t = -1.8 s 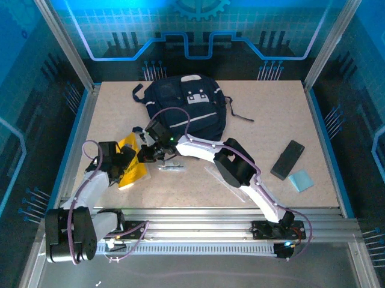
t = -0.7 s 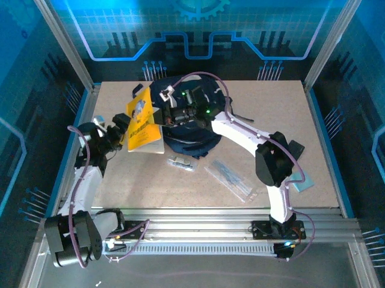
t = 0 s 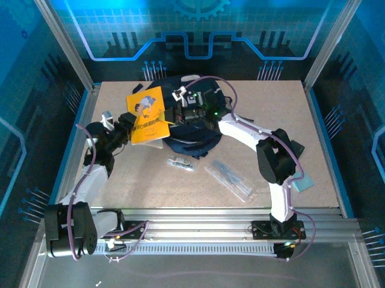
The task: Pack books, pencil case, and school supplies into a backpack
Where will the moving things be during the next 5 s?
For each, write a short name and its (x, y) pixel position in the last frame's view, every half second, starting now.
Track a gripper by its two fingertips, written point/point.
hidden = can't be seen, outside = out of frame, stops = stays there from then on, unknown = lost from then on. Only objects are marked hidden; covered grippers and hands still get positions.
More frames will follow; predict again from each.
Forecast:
yellow book: (148, 116) (157, 116) (166, 106) (177, 100) (182, 102) (183, 104) (185, 101) (187, 99) (210, 95) (242, 104) (253, 115)
left gripper: (134, 117)/(132, 132) (144, 117)/(141, 127) (155, 107)/(153, 115) (168, 103)/(166, 109) (174, 105)/(171, 111) (175, 106)/(172, 112) (176, 105)/(173, 112) (176, 105)/(175, 112) (189, 102)/(186, 111) (208, 117)/(202, 124) (214, 130)/(206, 135)
right gripper: (164, 115)/(167, 122) (165, 114)/(174, 125) (167, 123)/(181, 136) (167, 123)/(180, 136) (169, 118)/(179, 133) (173, 118)/(183, 133) (184, 113)/(190, 125) (194, 109)/(197, 117) (219, 104)/(220, 111) (250, 113)/(251, 119) (261, 123)/(262, 128)

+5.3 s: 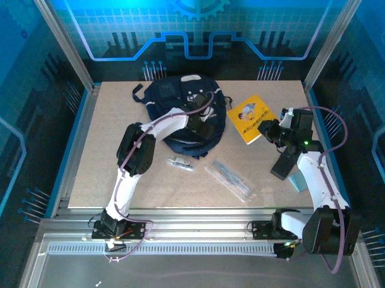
yellow book: (252, 119) (253, 120) (246, 124) (215, 124) (197, 115) hidden hidden hidden hidden hidden hidden
left gripper: (212, 132)/(204, 137) (205, 126)/(201, 129) (195, 105)/(194, 109) (195, 100)/(194, 105) (197, 98)/(196, 103) (197, 96)/(196, 102) (201, 97)/(194, 105) (194, 104)/(181, 116) (165, 116)/(157, 128) (153, 123)/(149, 132) (160, 128)/(157, 134)
right gripper: (260, 126)/(262, 131) (260, 127)/(262, 132) (254, 130)/(255, 135) (225, 129)/(227, 134) (201, 119)/(203, 124) (200, 117)/(203, 125) (214, 115)/(219, 126) (215, 124)/(222, 132) (190, 136)/(197, 144) (170, 146)/(177, 153) (160, 146)/(166, 151)

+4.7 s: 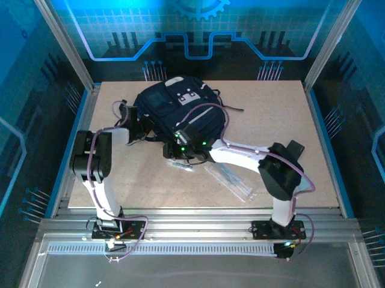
left gripper: (153, 124)/(150, 132) (165, 130)/(162, 135) (167, 128)/(164, 133) (164, 128)/(162, 132) (162, 127)/(159, 132) (164, 126)/(162, 131) (168, 126)/(166, 130) (169, 125)/(167, 130) (170, 125)/(168, 130) (172, 125)/(169, 131) (171, 121)/(167, 129)
right gripper: (164, 150)/(171, 155) (157, 144)/(164, 149) (161, 146)/(165, 149) (167, 145)/(171, 148) (177, 143)/(180, 146) (178, 142)/(182, 145) (168, 139)/(173, 142) (168, 140)/(172, 142) (173, 138)/(177, 141) (177, 136)/(181, 139) (182, 137)/(185, 139)

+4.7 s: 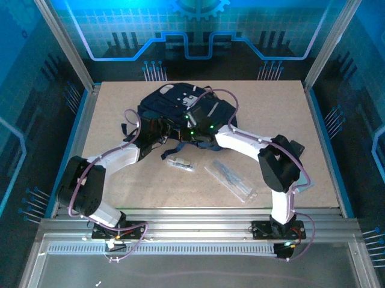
navy blue backpack: (187, 116) (188, 115) (189, 114) (191, 113) (187, 113) (185, 114) (182, 115) (179, 115) (174, 113) (171, 114) (170, 115)
left gripper: (172, 125)/(170, 131) (171, 118)/(165, 128) (169, 111)/(161, 126) (168, 104)/(157, 123) (172, 122)/(163, 136) (174, 130)/(168, 138) (169, 130)/(165, 137) (164, 128)/(157, 136) (157, 114)/(145, 129) (149, 117)/(136, 138) (161, 133)/(150, 153)
right gripper: (179, 136)/(182, 139) (183, 137)/(187, 140) (188, 139)/(191, 141) (192, 140)/(196, 142) (178, 139)/(184, 140) (186, 145)/(190, 146) (205, 148)/(208, 149) (211, 144)/(214, 145) (193, 143)/(197, 146) (175, 137)/(183, 142) (174, 141)/(180, 144)

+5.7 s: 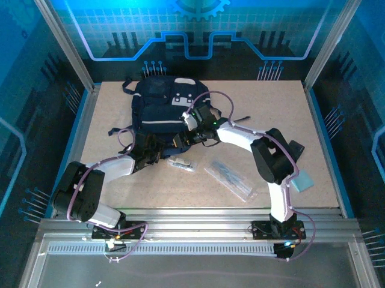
navy blue backpack: (170, 115) (169, 114) (168, 114) (168, 115) (167, 113) (165, 112) (164, 112) (161, 112) (156, 112) stops
left gripper: (165, 146)/(161, 154) (164, 146)/(160, 154) (162, 149)/(160, 154) (162, 150)/(159, 155) (165, 142)/(156, 161) (145, 140)/(138, 160) (143, 148)/(139, 159) (143, 149)/(140, 158) (143, 150)/(140, 157) (144, 149)/(141, 155) (147, 146)/(144, 152)
right gripper: (174, 142)/(179, 145) (171, 144)/(176, 147) (168, 146)/(174, 149) (167, 152)/(173, 154) (165, 143)/(171, 146) (165, 144)/(171, 147) (161, 142)/(168, 146) (152, 146)/(159, 149) (157, 142)/(161, 145) (161, 142)/(166, 145) (185, 144)/(188, 146)

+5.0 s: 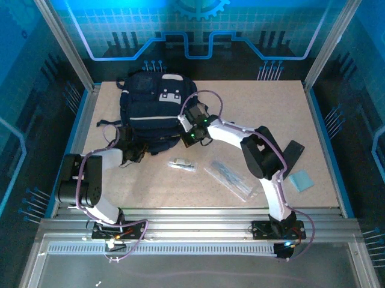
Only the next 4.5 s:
left gripper: (147, 146)/(144, 152) (148, 144)/(145, 151) (149, 143)/(146, 149) (150, 143)/(147, 149) (151, 141)/(148, 149) (154, 136)/(150, 150) (156, 132)/(152, 151) (158, 134)/(154, 151) (160, 136)/(156, 150) (161, 139)/(157, 149)
right gripper: (185, 144)/(188, 146) (174, 142)/(179, 144) (158, 140)/(164, 142) (155, 136)/(164, 139) (159, 132)/(171, 136) (164, 134)/(173, 138) (170, 136)/(176, 139) stops

